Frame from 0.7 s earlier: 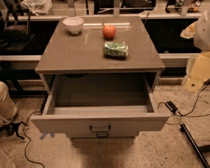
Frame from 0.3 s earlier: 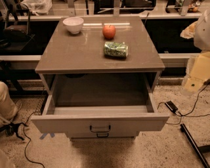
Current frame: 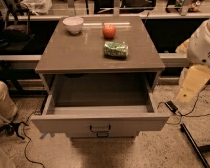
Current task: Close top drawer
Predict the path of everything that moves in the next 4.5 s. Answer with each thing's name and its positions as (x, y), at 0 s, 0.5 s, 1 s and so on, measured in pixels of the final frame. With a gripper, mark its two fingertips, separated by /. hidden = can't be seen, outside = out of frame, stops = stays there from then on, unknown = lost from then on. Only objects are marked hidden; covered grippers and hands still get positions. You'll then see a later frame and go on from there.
gray drawer with black handle: (100, 103) (100, 103) (100, 103) (100, 103) (100, 100) (100, 96) (100, 95) (100, 90) (100, 88) (100, 86)
robot gripper with yellow fingers: (180, 103)/(177, 94) (157, 123)/(155, 118) (147, 136)/(144, 131) (141, 141)/(138, 135) (139, 137)/(136, 132) (138, 131)/(136, 126) (140, 119)/(137, 115) (137, 115)/(135, 110) (131, 106)/(129, 102) (128, 100)/(126, 96)

